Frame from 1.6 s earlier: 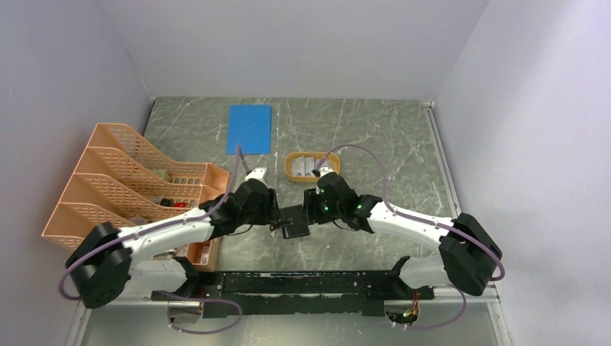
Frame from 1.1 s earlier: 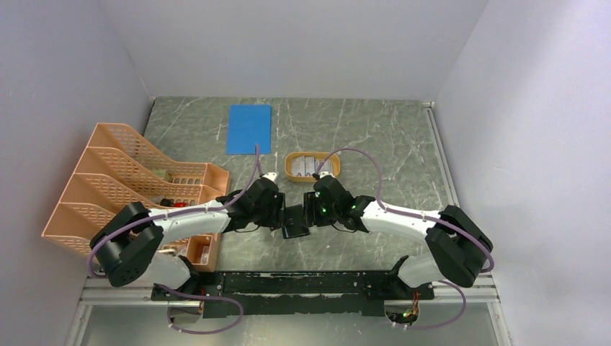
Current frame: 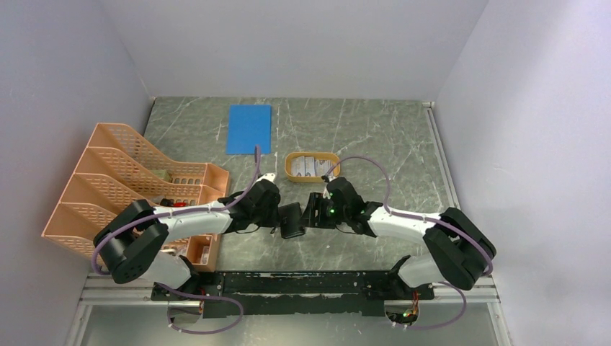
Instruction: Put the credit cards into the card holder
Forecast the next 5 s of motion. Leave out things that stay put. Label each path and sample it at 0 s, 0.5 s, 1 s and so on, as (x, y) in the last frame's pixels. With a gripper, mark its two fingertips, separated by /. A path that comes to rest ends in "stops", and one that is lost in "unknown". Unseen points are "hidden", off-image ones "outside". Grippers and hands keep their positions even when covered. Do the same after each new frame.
black card holder: (291, 221) (291, 220) (290, 216) (292, 184) (306, 128) (313, 119) (314, 114) (312, 117) (308, 124) (273, 148) (284, 197)
robot's left gripper: (278, 220)/(279, 220) (277, 220)/(278, 220) (277, 220)/(278, 220) (263, 194)/(278, 194) (247, 130)/(268, 130) (263, 127)/(284, 132) (295, 121)/(315, 124) (305, 120)/(323, 121) (306, 122)/(308, 122) (259, 148)/(261, 151) (275, 195)/(274, 200)
robot's right gripper: (298, 223)/(310, 224) (293, 228)/(302, 230) (290, 229)/(292, 230) (292, 197)/(295, 197) (317, 133)/(321, 130) (325, 130)/(329, 128) (329, 127)/(333, 124) (323, 129)/(326, 127) (303, 143)/(327, 123) (305, 167)/(324, 137) (311, 198)/(299, 166)

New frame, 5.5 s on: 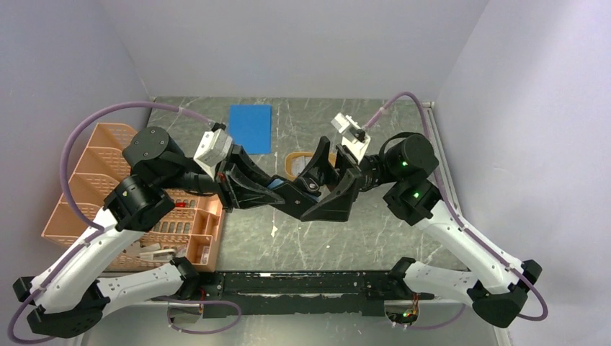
black card holder: (293, 197) (287, 187) (284, 167) (285, 163) (286, 163) (288, 171) (281, 167) (286, 168) (287, 164) (280, 160) (281, 159)
robot's left gripper: (286, 193)/(285, 198) (287, 173)/(283, 207) (283, 163)/(284, 185) (282, 164)/(282, 170) (278, 168)/(278, 169) (285, 178)/(285, 180) (272, 173)/(271, 174) (279, 174)/(278, 176) (282, 168)/(281, 170) (288, 162)/(283, 179) (283, 166)/(283, 168)
robot's right gripper: (300, 214)/(288, 189) (287, 194)/(285, 190) (285, 172)/(284, 169) (287, 168)/(286, 165) (301, 172)/(304, 154) (303, 194)/(306, 164) (321, 213)/(316, 178) (308, 202)/(298, 171) (307, 188)/(302, 169) (295, 172)/(295, 169) (312, 169)/(317, 146)

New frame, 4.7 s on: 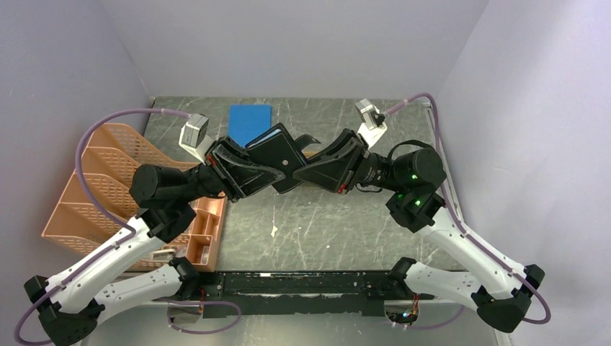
black card holder: (278, 159) (283, 159) (286, 159) (286, 160) (284, 161) (284, 162) (286, 155) (290, 147) stops
robot's left gripper: (286, 170)/(285, 172) (287, 165)/(287, 167) (290, 168)/(291, 170) (289, 170)/(290, 171) (288, 171)/(288, 172) (287, 170)/(288, 172) (287, 168)/(288, 169) (294, 153)/(296, 154) stops
robot's right gripper: (293, 170)/(293, 167) (327, 152)/(334, 135) (313, 138)/(320, 131) (321, 137)/(326, 131) (318, 136)/(321, 133) (318, 138)/(320, 135) (318, 140)/(318, 140) (306, 143)/(307, 143) (301, 140)/(302, 140) stops

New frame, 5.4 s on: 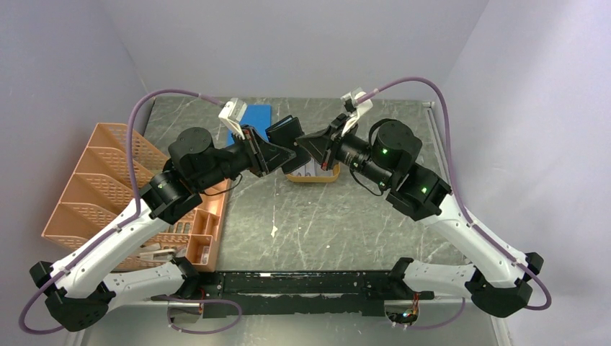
black card holder: (288, 144) (286, 146) (284, 148) (283, 148) (281, 148) (280, 147) (278, 149) (275, 153) (274, 148) (274, 146) (273, 144)
robot's left gripper: (293, 153)/(295, 153) (291, 154)/(293, 154) (287, 155)/(289, 155) (287, 155)/(289, 156) (286, 154)/(288, 155) (286, 155)/(287, 155) (285, 155)/(287, 155) (280, 159)/(282, 159) (282, 154)/(283, 155) (282, 152)/(283, 152) (282, 149)/(283, 149)
robot's right gripper: (298, 139)/(298, 138) (296, 140)/(296, 139) (293, 142)/(293, 141) (292, 142)/(292, 142) (289, 141)/(289, 141) (286, 142)/(287, 142) (280, 142)/(280, 142) (278, 147)/(278, 147) (278, 142)/(278, 142) stops

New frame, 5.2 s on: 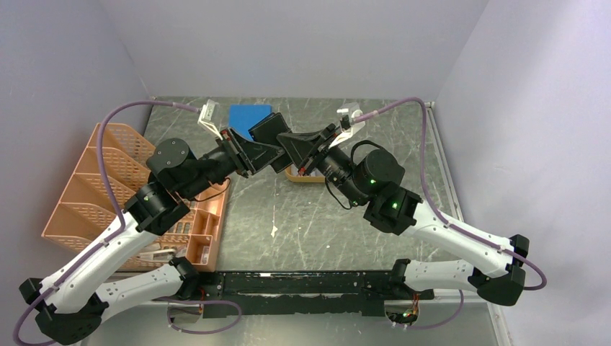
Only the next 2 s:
black card holder: (273, 142) (273, 152) (274, 161) (279, 192) (284, 222)
robot's left gripper: (283, 149)/(284, 149) (284, 146)/(285, 146) (271, 159)/(273, 160) (291, 219)/(293, 220) (270, 227)/(287, 230)
robot's right gripper: (276, 139)/(276, 138) (274, 140)/(274, 140) (282, 172)/(305, 153) (300, 179)/(327, 165) (304, 177)/(333, 166)

